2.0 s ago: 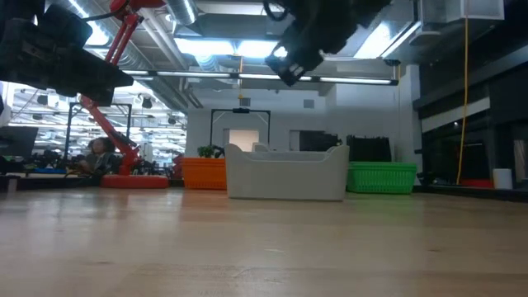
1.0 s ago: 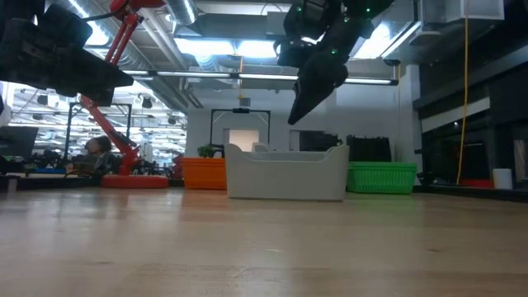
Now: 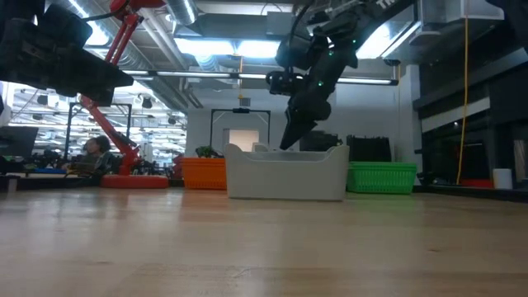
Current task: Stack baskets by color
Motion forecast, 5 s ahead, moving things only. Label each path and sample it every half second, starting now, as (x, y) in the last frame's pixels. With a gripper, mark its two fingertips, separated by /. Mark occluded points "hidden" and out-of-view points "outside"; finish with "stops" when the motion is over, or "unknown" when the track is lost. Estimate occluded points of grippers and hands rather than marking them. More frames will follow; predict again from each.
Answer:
gray plastic basket: (287, 172) (287, 172) (289, 173) (287, 149) (278, 101) (288, 106) (292, 117) (296, 127) (299, 136) (299, 140) (299, 142)
robot's right gripper: (284, 149)/(283, 148) (288, 151)/(287, 151) (303, 177)/(301, 176) (298, 167)/(298, 167) (285, 92)/(285, 92) (300, 109)/(300, 109) (301, 120)/(301, 120) (305, 133)/(305, 133) stops

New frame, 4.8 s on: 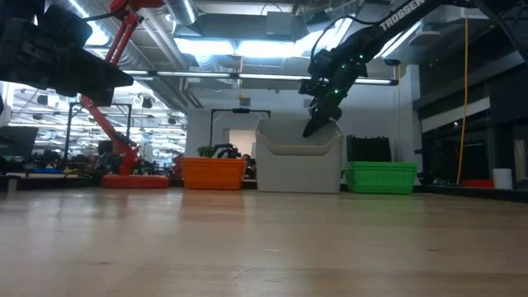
gray plastic basket: (299, 142) (299, 142) (297, 137) (299, 132) (299, 148) (299, 159) stops
robot's right gripper: (304, 136)/(304, 136) (304, 137)/(304, 136) (300, 129)/(300, 129) (302, 121)/(302, 121) (300, 133)/(300, 133) (299, 134)/(299, 134) (293, 111)/(292, 121) (295, 164)/(294, 165) (293, 162)/(293, 164) (305, 105)/(304, 113) (373, 67)/(368, 78)

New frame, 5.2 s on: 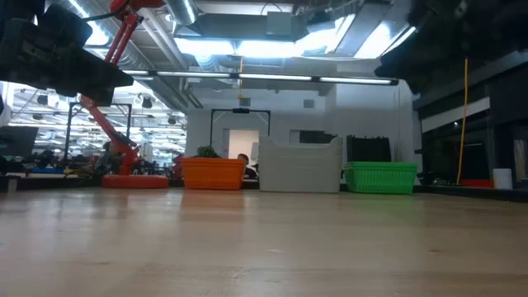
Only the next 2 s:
robot's right gripper: (380, 63)/(375, 74) (411, 74)/(403, 82) (425, 77)/(415, 82) (427, 67)/(417, 72) (427, 67)/(417, 72)

